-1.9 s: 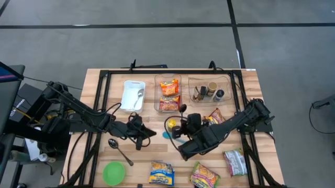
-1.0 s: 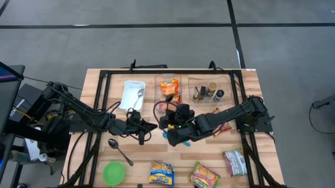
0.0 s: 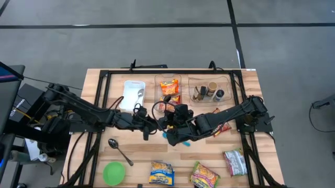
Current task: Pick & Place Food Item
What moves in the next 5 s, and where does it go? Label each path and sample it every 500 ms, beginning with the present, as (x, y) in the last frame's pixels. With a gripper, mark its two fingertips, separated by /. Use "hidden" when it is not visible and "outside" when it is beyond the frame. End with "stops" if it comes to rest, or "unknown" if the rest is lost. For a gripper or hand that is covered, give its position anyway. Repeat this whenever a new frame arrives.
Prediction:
black spoon: (166, 109) (166, 109) (166, 110) (165, 110) (165, 111) (165, 112) (165, 112) (159, 103) (141, 84) (131, 83) (134, 87)
robot's left gripper: (162, 123)/(163, 125) (164, 123)/(165, 125) (165, 123)/(165, 125) (165, 123)/(165, 126) (165, 124)/(165, 125) (165, 124)/(165, 124) (165, 124)/(165, 124) (160, 116)/(160, 116) (144, 94)/(144, 94) (128, 92)/(128, 92) (128, 98)/(128, 98)
robot's right gripper: (166, 111)/(166, 111) (166, 111)/(166, 111) (166, 112)/(166, 112) (166, 112)/(166, 112) (166, 112)/(166, 112) (165, 114)/(166, 113) (169, 117)/(172, 115) (173, 119)/(176, 117) stops

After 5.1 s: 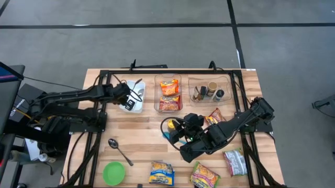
black spoon: (134, 88) (132, 96) (131, 98) (131, 100) stops
robot's left gripper: (127, 98)/(127, 98) (124, 104)/(124, 105) (124, 106)/(124, 106) (124, 106)/(125, 107) (125, 107)/(126, 107) (127, 102)/(128, 103) (138, 97)/(138, 97) (142, 110)/(142, 110) (144, 134)/(144, 134) (144, 144)/(144, 144) (144, 145)/(144, 145)

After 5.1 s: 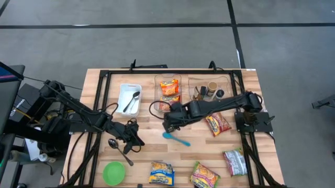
robot's right gripper: (174, 122)/(178, 121) (173, 121)/(178, 117) (169, 122)/(177, 117) (168, 123)/(176, 119) (168, 124)/(175, 119) (168, 124)/(176, 119) (168, 124)/(176, 119) (168, 125)/(176, 120) (171, 127)/(178, 121) stops

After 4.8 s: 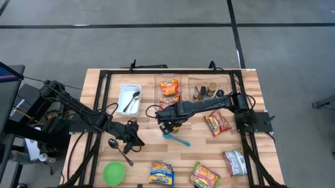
robot's right gripper: (171, 127)/(178, 122) (170, 125)/(178, 120) (170, 127)/(177, 121) (168, 128)/(178, 120) (168, 128)/(178, 120) (171, 130)/(181, 122) (165, 137)/(174, 127) (165, 136)/(174, 126) (166, 133)/(176, 126) (169, 132)/(178, 126) (170, 131)/(177, 127)

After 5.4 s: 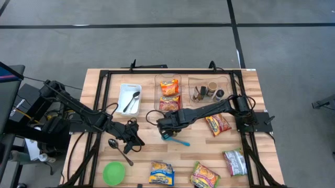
robot's right gripper: (170, 131)/(177, 127) (170, 130)/(176, 126) (170, 130)/(176, 126) (170, 129)/(176, 125) (171, 129)/(177, 126) (171, 129)/(177, 125) (171, 128)/(177, 124) (171, 128)/(177, 125) (171, 129)/(178, 125) (173, 119)/(180, 114) (174, 113)/(181, 108)

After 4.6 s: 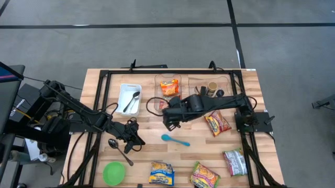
yellow-lidded spice jar: hidden hidden hidden hidden hidden (217, 95) (215, 95) (212, 95) (210, 97) stops
robot's right gripper: (174, 117)/(180, 112) (174, 111)/(181, 106) (180, 108)/(187, 103) (189, 109)/(196, 106) (208, 105)/(214, 102) (214, 92)/(221, 90) (210, 91)/(217, 89) (208, 92)/(215, 91) (208, 95)/(214, 94) (207, 97)/(213, 96) (205, 98)/(211, 97)

